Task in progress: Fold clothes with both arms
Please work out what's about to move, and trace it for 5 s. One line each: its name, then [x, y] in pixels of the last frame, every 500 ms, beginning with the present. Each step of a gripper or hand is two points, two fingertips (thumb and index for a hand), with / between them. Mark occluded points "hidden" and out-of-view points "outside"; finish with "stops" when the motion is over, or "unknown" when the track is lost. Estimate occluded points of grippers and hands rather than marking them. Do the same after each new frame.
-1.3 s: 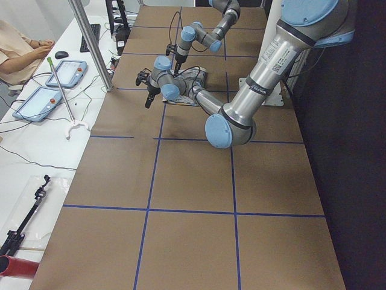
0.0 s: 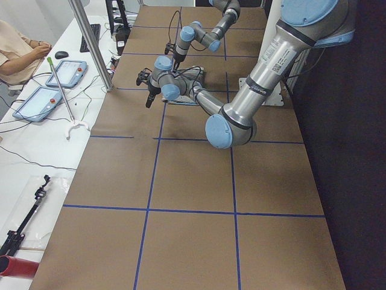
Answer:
robot's left gripper: [148, 107]/[153, 97] [149, 108]/[154, 97] [150, 106]/[155, 95] [162, 107]/[169, 96] [161, 126]/[171, 115] [159, 173]/[168, 158] [168, 192]/[173, 172] [173, 197]/[177, 177] [176, 202]/[180, 181] [176, 203]/[180, 182] [177, 208]/[180, 187]
robot's right gripper: [175, 73]/[175, 73] [173, 73]/[174, 71] [170, 71]/[172, 63] [174, 50]/[175, 43] [184, 20]/[182, 13] [196, 12]/[195, 6] [200, 7]/[201, 2] stops

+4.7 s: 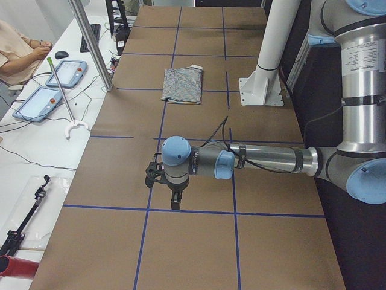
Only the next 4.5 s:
hand on the right: [48, 43]/[52, 45] [47, 43]/[51, 45] [47, 43]/[51, 46] [46, 43]/[51, 46] [46, 43]/[50, 46] [45, 43]/[49, 46] [44, 46]/[48, 49] [44, 48]/[47, 52] stops

